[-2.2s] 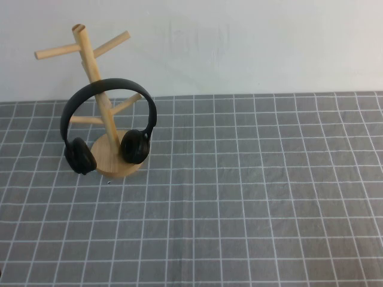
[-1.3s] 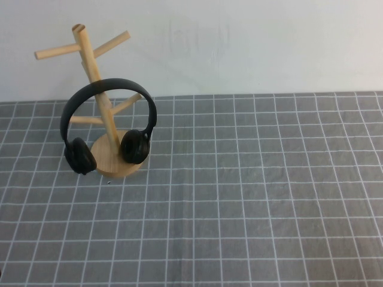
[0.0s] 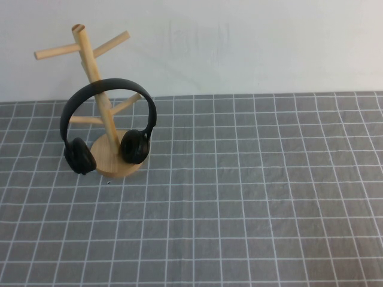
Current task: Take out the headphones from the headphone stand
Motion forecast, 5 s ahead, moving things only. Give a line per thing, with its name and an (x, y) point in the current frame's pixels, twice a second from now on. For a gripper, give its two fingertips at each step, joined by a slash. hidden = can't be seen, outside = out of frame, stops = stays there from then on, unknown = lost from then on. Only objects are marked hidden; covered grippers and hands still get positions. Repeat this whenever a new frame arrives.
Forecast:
black headphones: (108, 126) (108, 126) (108, 126) (108, 126) (108, 126) (108, 126) (108, 126) (108, 126) (110, 128) (112, 144) (104, 181)
black robot gripper: outside outside outside outside (51, 127)/(80, 144) (46, 113)/(81, 126) (45, 112)/(84, 128) (53, 113)/(81, 124) (62, 114)/(72, 117) (58, 124)/(67, 128) (41, 153)/(50, 157)

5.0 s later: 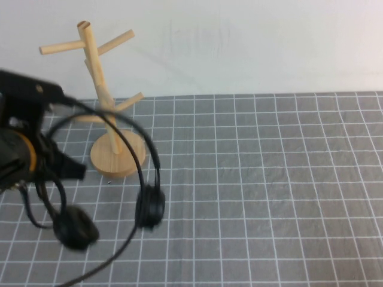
black headphones: (104, 181) (129, 225) (135, 235) stops
black robot gripper: (41, 153)/(50, 157) (75, 203)/(85, 206) (86, 215)/(103, 220) (79, 190)/(111, 185) (18, 173)/(47, 193) outside outside outside outside outside (14, 269)/(22, 271)

